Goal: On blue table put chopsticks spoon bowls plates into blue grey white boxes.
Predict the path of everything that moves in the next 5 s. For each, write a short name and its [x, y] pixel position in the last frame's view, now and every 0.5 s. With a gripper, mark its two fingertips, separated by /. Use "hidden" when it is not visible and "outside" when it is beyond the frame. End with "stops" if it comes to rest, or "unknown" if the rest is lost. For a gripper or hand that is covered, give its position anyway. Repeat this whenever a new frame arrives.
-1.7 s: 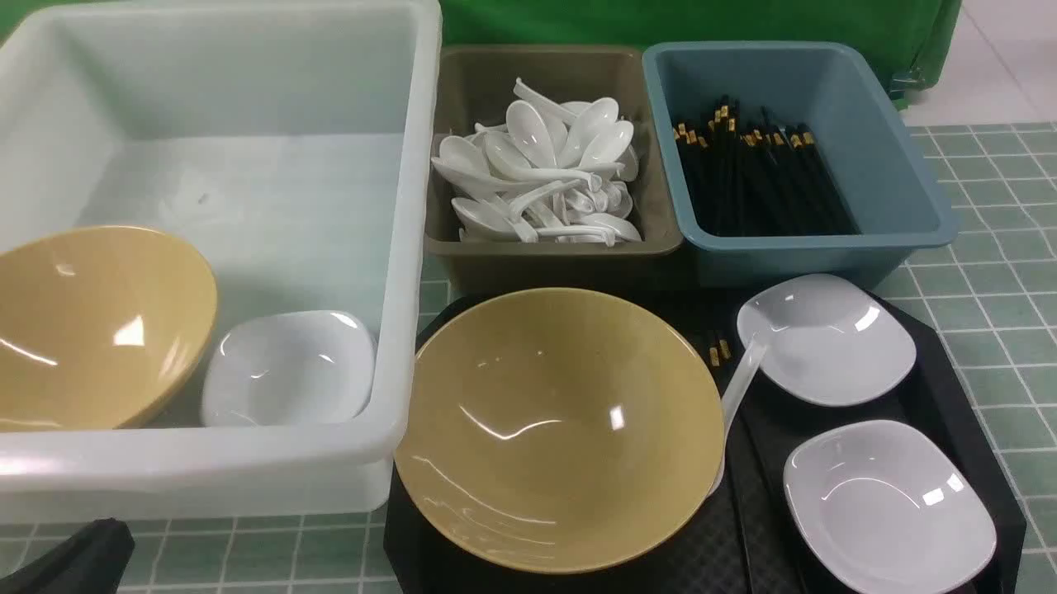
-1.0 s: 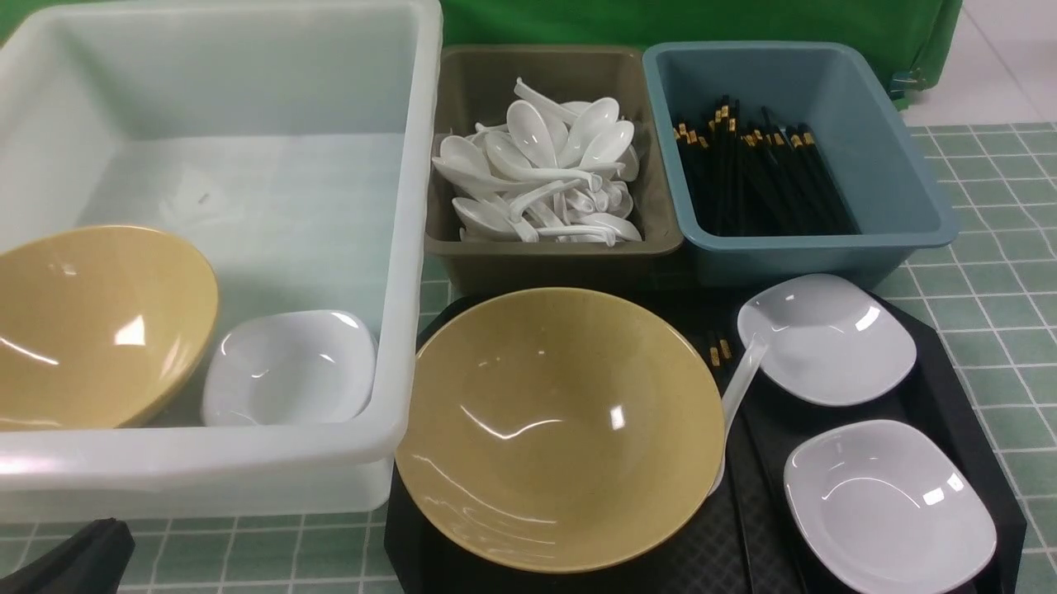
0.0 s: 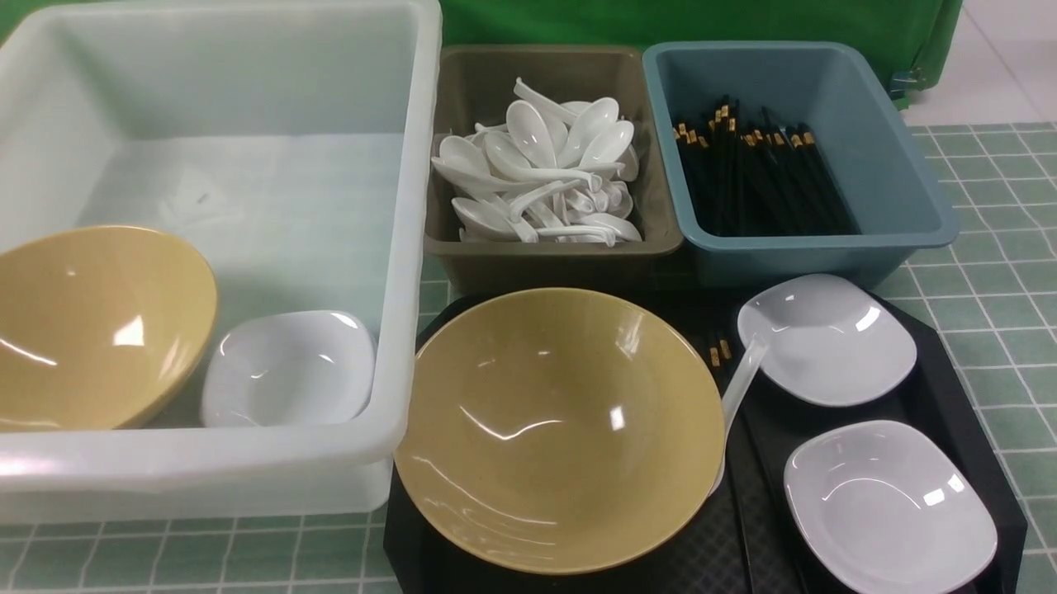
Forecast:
large tan bowl: [560, 429] [560, 429] [560, 429] [568, 431] [609, 440] [634, 445] [581, 375] [447, 197] [193, 192] [79, 285] [61, 321]
white soup spoon: [722, 419] [722, 419] [722, 419] [722, 419] hidden hidden hidden hidden [694, 421] stops
black chopstick with gold band: [732, 472] [732, 472] [732, 472] [735, 472] [750, 470] [760, 469] stops
robot's left gripper: outside outside [371, 257]/[372, 257] [669, 433]/[670, 433] [767, 438]/[768, 438] [504, 296]/[552, 328] [541, 366]/[559, 380] [537, 218]/[538, 219] outside outside outside
robot's right gripper: outside outside outside [984, 489]/[989, 485] [981, 485]/[986, 481] [981, 475]/[986, 471] [981, 475]/[986, 470] [980, 475]/[986, 470] [980, 472]/[986, 467] [980, 466]/[987, 460] [977, 476]/[986, 470]

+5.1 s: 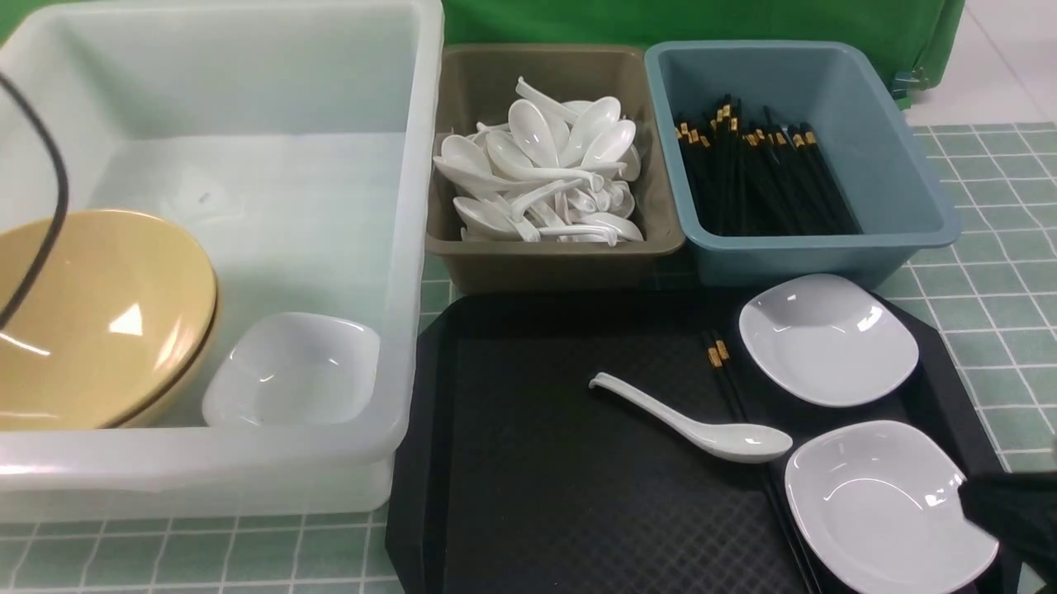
small white dish: [892, 507] [892, 507] [877, 507] [737, 392] [441, 314] [295, 327] [300, 360] [296, 370] stops
small white dish: [827, 340] [827, 340] [827, 340] [827, 340] [827, 340] [827, 340] [827, 340] [827, 340] [823, 346] [806, 369] [773, 350]
white soup spoon: [694, 421] [694, 421] [689, 419] [659, 414] [648, 418] [650, 415] [651, 411] [649, 416] [647, 424] [650, 411] [649, 414]
black chopstick with gold band: [765, 464] [765, 464] [765, 464] [747, 470] [740, 472] [740, 472] [740, 472] [740, 472] [745, 470] [767, 460] [769, 458]
black chopstick with gold band: [760, 469] [760, 469] [760, 469] [742, 473] [735, 475] [735, 475] [735, 475] [735, 475] [740, 474] [759, 468] [763, 467]
robot's right gripper: [965, 509]/[981, 499] [911, 460]/[965, 441] [874, 476]/[912, 466] [883, 427]/[892, 423] [397, 187]/[406, 180] [337, 293]/[346, 285] [328, 297]/[369, 264] [797, 315]/[847, 301] [761, 377]/[804, 381] [802, 315]/[844, 312] [826, 366]/[853, 365]

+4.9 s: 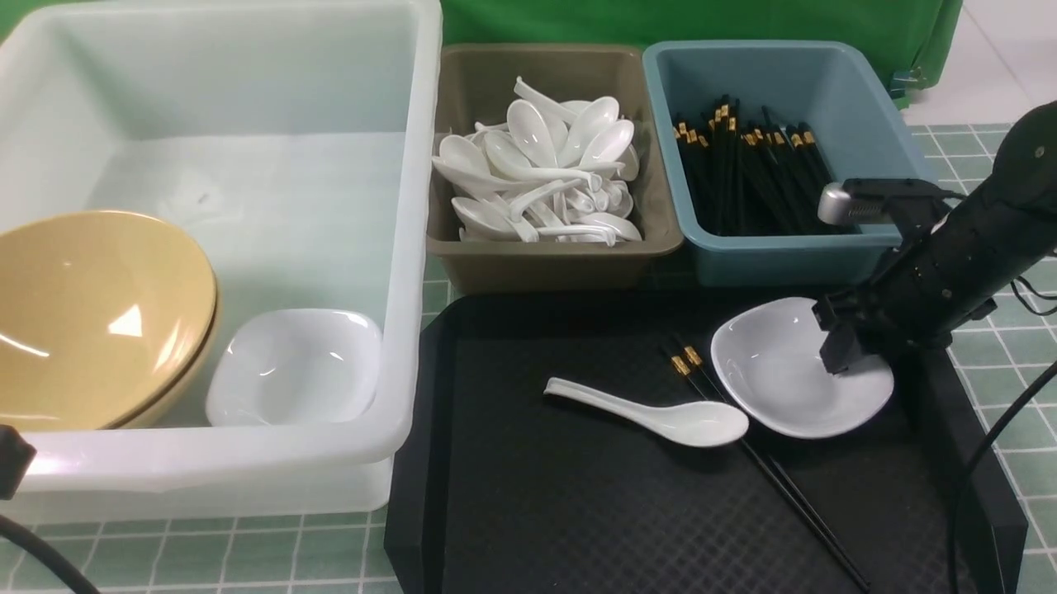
small white dish: [801, 366] [592, 243] [396, 193] [281, 323] [292, 365] stops
white soup spoon: [649, 412] [646, 421] [644, 427] [644, 427] [644, 427] [643, 426] [640, 421] [580, 289] [516, 146] [507, 157] [499, 168]
robot's right gripper: [822, 362]/[856, 361] [834, 291]/[842, 291] [359, 132]/[367, 123] [319, 284]/[322, 275] [397, 249]/[427, 202] [649, 385]/[675, 352] [621, 423]/[632, 409] [494, 121]/[503, 114] [541, 125]/[575, 106] [703, 295]/[739, 270] [720, 450]/[740, 434]

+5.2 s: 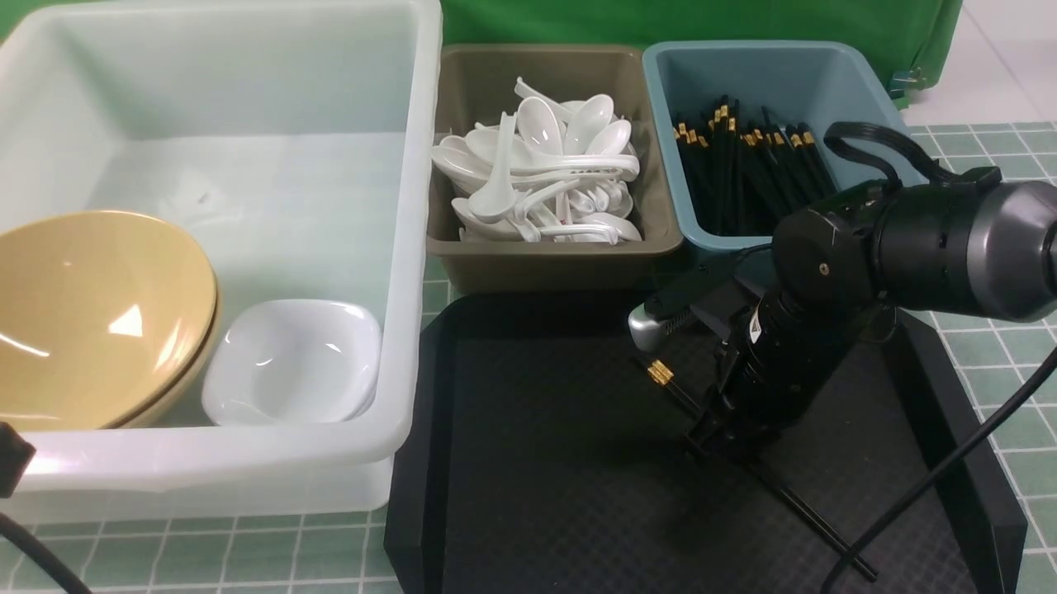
black chopstick with gold band: [758, 465] [768, 459] [768, 459] [766, 460] [756, 284] [741, 208] [733, 178] stops
black chopstick with gold band: [753, 469] [751, 470] [751, 470] [738, 479] [740, 477] [740, 477] [740, 477] [738, 451] [728, 319] [719, 188] [740, 149]
robot's right gripper: [723, 453]/[735, 442] [725, 436]/[730, 433] [727, 425]/[731, 422] [722, 439]/[731, 431] [721, 257]/[727, 251] [758, 111]/[771, 108] [753, 247]/[785, 237] [705, 468]/[726, 450] [641, 286]/[648, 280] [717, 101]/[726, 99] [786, 84]/[807, 76]

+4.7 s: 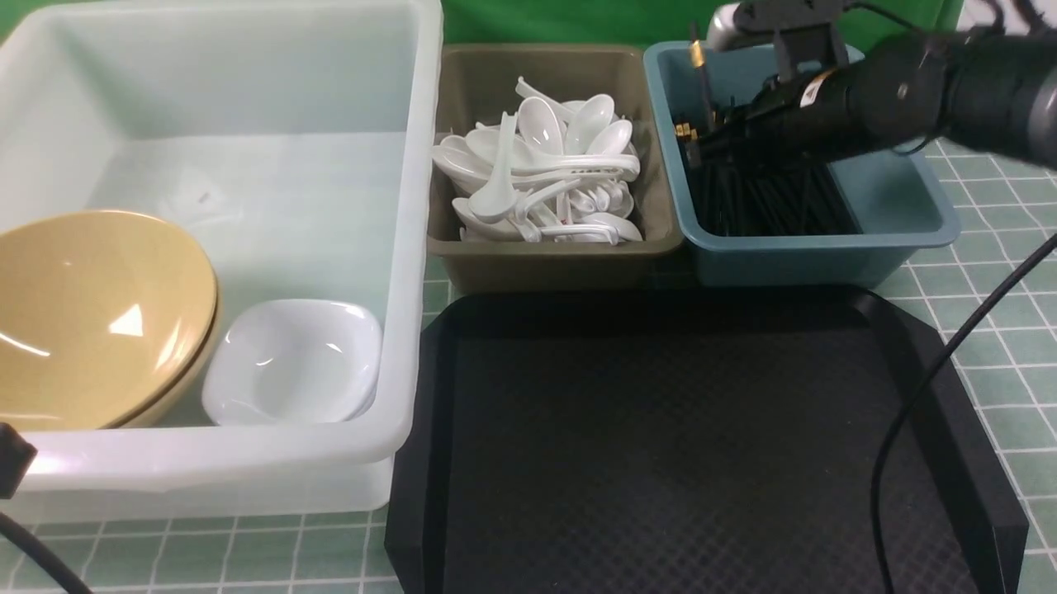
black chopstick with gold band: [715, 135] [756, 158] [781, 172] stops
robot's left gripper: outside outside outside outside outside outside outside [78, 514]/[79, 514] [104, 543]/[104, 543] stops
robot's right gripper: [714, 157]/[735, 153] [849, 136]/[854, 133] [929, 457]/[934, 454] outside outside outside stops

